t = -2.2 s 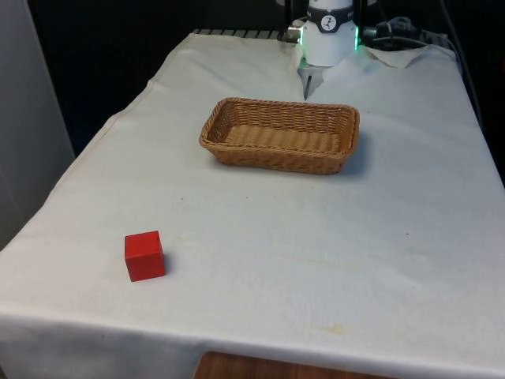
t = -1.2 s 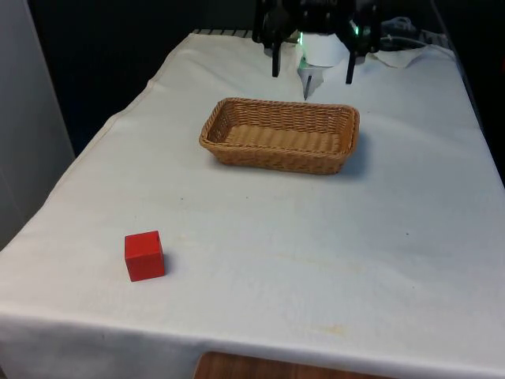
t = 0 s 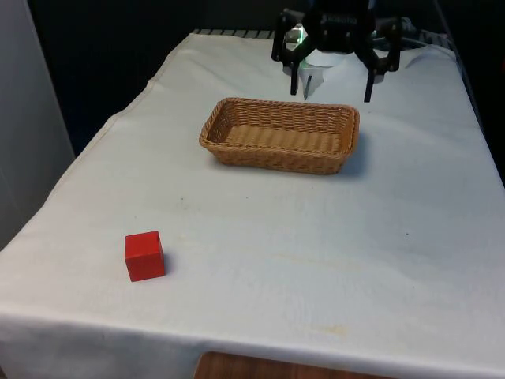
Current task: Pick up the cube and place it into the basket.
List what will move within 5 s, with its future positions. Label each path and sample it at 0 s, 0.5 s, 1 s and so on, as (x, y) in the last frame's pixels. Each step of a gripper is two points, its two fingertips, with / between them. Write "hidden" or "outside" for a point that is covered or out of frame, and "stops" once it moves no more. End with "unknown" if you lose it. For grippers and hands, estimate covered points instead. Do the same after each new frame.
black two-finger gripper: (294, 94)/(367, 101) (303, 107)/(376, 114) (309, 103)/(383, 110) (319, 110)/(393, 114) (313, 107)/(384, 111) (279, 113)/(344, 118) (252, 122)/(313, 128) (244, 143)/(302, 152) (236, 161)/(292, 173) (230, 165)/(283, 178) (221, 180)/(274, 194)

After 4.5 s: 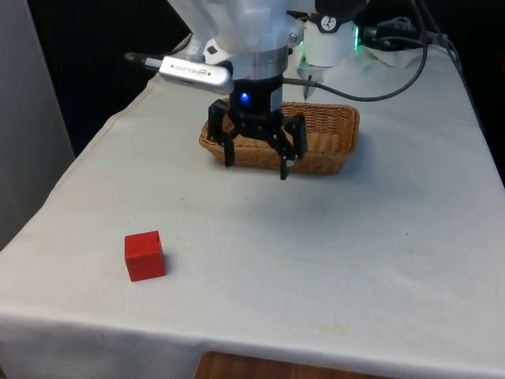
black two-finger gripper: (230, 165)/(283, 178) (221, 180)/(274, 194) (213, 190)/(264, 206) (206, 195)/(255, 214) (200, 213)/(248, 235) (183, 209)/(229, 233) (161, 204)/(206, 230) (156, 213)/(199, 241) (157, 221)/(195, 252) (158, 226)/(193, 259) (156, 231)/(187, 266)

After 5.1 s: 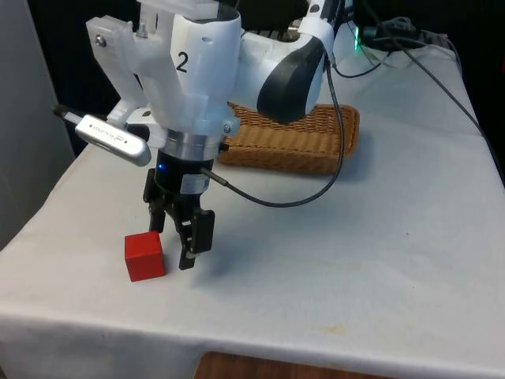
red cube: (144, 256) (144, 256) (144, 256) (144, 256) (144, 254) (143, 252) (136, 237) (125, 213) (129, 195) (133, 185) (145, 171)
black two-finger gripper: (155, 232)/(186, 268) (149, 234)/(175, 270) (142, 239)/(166, 276) (130, 241)/(153, 280) (123, 244)/(143, 280) (122, 250)/(138, 278) (115, 239)/(129, 264) (103, 217)/(118, 241) (104, 199)/(123, 222) (107, 191)/(127, 214) (118, 179)/(141, 202)

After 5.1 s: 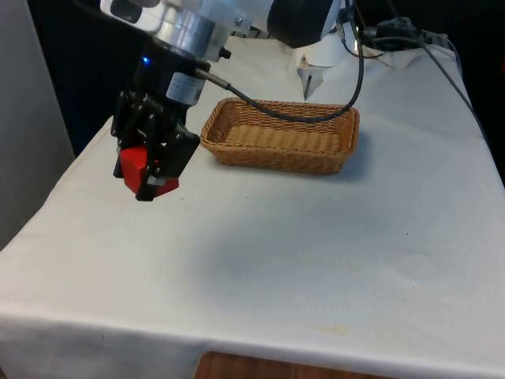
red cube: (148, 168) (161, 155) (166, 131) (174, 122) (186, 117) (198, 117) (204, 115) (207, 113) (217, 111) (224, 108) (229, 108)
black two-finger gripper: (121, 176)/(144, 200) (132, 163)/(158, 186) (136, 140)/(164, 163) (142, 132)/(173, 154) (153, 127)/(186, 149) (166, 128)/(199, 149) (171, 126)/(205, 147) (173, 124)/(208, 145) (183, 123)/(220, 143) (189, 121)/(228, 141) (195, 120)/(235, 140)

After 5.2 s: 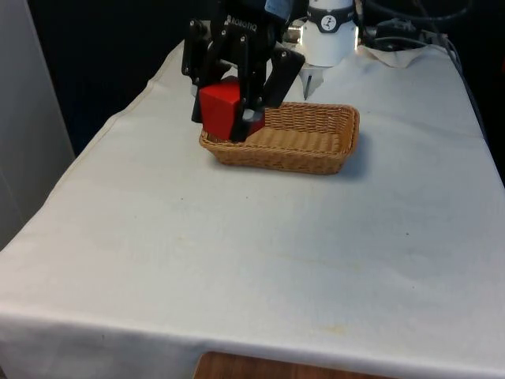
red cube: (232, 109) (244, 115) (256, 121) (263, 128) (264, 136) (265, 144) (268, 155) (274, 169) (280, 183) (281, 178) (280, 172)
black two-finger gripper: (198, 121)/(238, 140) (210, 127)/(251, 147) (223, 134)/(264, 154) (231, 142)/(273, 161) (233, 151)/(276, 169) (235, 160)/(279, 178) (239, 172)/(283, 188) (245, 186)/(289, 201) (252, 200)/(294, 214) (254, 195)/(296, 210) (253, 190)/(295, 204)

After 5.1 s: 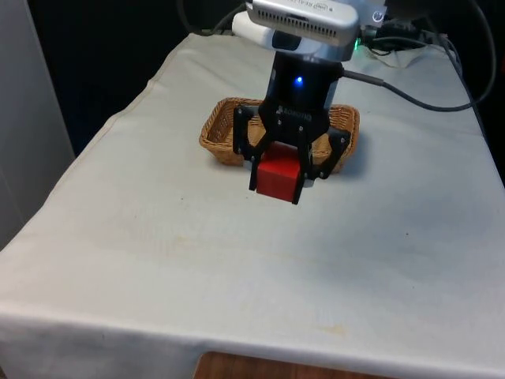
red cube: (280, 171) (281, 150) (286, 144) (290, 124) (295, 104) (299, 93) (300, 92) (299, 101) (299, 107) (301, 109) (307, 109)
black two-finger gripper: (252, 189)/(295, 203) (254, 167)/(297, 181) (259, 162)/(302, 176) (262, 143)/(308, 157) (267, 124)/(314, 136) (270, 114)/(318, 126) (272, 113)/(318, 125) (271, 120)/(314, 134) (271, 124)/(311, 140) (274, 125)/(313, 141) (282, 124)/(320, 141)

